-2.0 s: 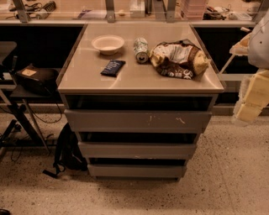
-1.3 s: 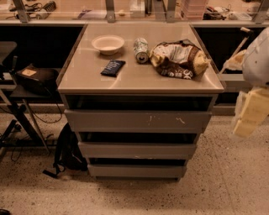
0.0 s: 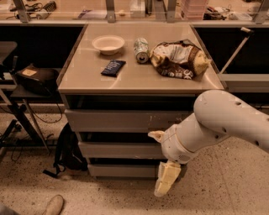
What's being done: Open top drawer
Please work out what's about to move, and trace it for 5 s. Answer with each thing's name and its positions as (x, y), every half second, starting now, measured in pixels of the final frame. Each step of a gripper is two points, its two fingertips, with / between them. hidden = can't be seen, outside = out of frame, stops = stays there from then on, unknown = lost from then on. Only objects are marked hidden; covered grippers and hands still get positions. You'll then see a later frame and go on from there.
robot gripper: (159, 194)/(148, 134) (174, 181)/(182, 125) (177, 174)/(194, 121) (171, 167)/(187, 116) (164, 158)/(180, 110) (158, 149)/(173, 104) (155, 142)/(169, 101) (152, 136)/(167, 103) (152, 134)/(166, 104) (155, 127)/(164, 111) (156, 125)/(163, 114)

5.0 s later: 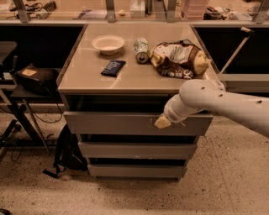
gray top drawer: (138, 116) (137, 119) (137, 121) (137, 124) (137, 125) (137, 127) (137, 129) (138, 130) (138, 131) stops
robot gripper: (156, 125)/(163, 114) (156, 129)/(162, 117) (156, 132)/(162, 120) (157, 137)/(162, 124) (158, 140)/(163, 126) (158, 143)/(164, 129) (160, 147)/(165, 133) (161, 148)/(166, 135) (162, 149)/(167, 136) (163, 151)/(168, 140) (164, 153)/(169, 141)

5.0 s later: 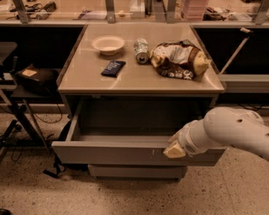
gray top drawer: (138, 133) (138, 134) (137, 135) (137, 137) (136, 139) (137, 140) (137, 142) (136, 143) (136, 145) stops
robot gripper: (164, 153)/(169, 141) (164, 155)/(169, 143) (164, 156)/(169, 145) (165, 160)/(170, 149) (165, 162)/(169, 151) (166, 165)/(171, 153) (167, 168)/(172, 156) (168, 172)/(173, 159) (169, 175)/(173, 162) (170, 177)/(174, 164) (170, 179)/(175, 165)

